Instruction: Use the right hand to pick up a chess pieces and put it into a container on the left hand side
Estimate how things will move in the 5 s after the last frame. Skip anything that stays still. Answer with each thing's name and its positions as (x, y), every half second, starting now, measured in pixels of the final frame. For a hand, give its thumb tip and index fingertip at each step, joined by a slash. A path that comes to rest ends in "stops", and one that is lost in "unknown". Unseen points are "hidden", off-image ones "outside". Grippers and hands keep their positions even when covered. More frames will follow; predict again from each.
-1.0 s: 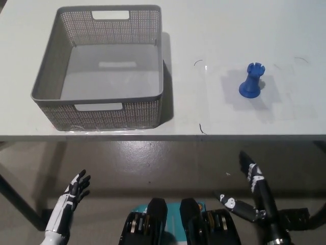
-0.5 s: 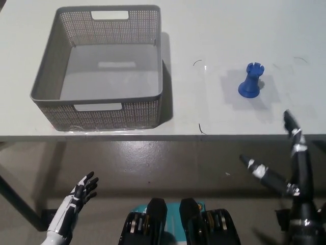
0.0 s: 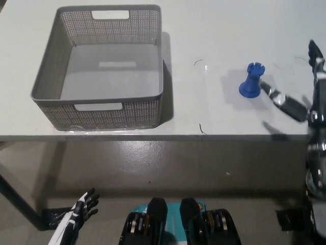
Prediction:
blue rook chess piece: (252, 81) (252, 81) (252, 81) (252, 81) (252, 81) (255, 82) (266, 86) (259, 68) (227, 9) (154, 6) (111, 24)
left robot hand: (81, 202)/(94, 189) (81, 202)/(95, 188) (81, 199)/(95, 186) (81, 198)/(95, 184) (81, 196)/(95, 182) (81, 193)/(95, 179) (81, 187)/(95, 173) (80, 188)/(95, 174) (80, 188)/(95, 174) (80, 186)/(95, 172) (80, 184)/(95, 170)
right robot hand: (260, 83)/(312, 41) (250, 39)/(288, 10) (241, 40)/(274, 21) (238, 60)/(269, 43) (240, 72)/(268, 55) (244, 73)/(264, 57) (256, 76)/(257, 63) (245, 69)/(250, 48) (211, 6)/(219, 0) outside (95, 21)/(95, 5)

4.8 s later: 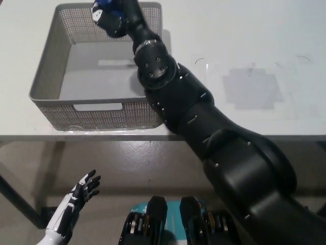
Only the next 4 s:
blue rook chess piece: (112, 14) (111, 38) (116, 72) (102, 88) (90, 88) (90, 89) (91, 93) (90, 98) (89, 102)
left robot hand: (80, 184)/(95, 170) (81, 182)/(96, 168) (82, 179)/(98, 165) (83, 176)/(98, 162) (84, 177)/(99, 164) (84, 180)/(99, 166) (84, 190)/(100, 177) (83, 189)/(98, 175) (81, 188)/(96, 174)
right robot hand: (94, 10)/(96, 0) (96, 36)/(95, 12) (102, 56)/(107, 27) (102, 67)/(117, 32) (98, 7)/(121, 0) (126, 0)/(163, 0) (208, 110)/(244, 65) (218, 184)/(252, 140) (206, 211)/(237, 168)

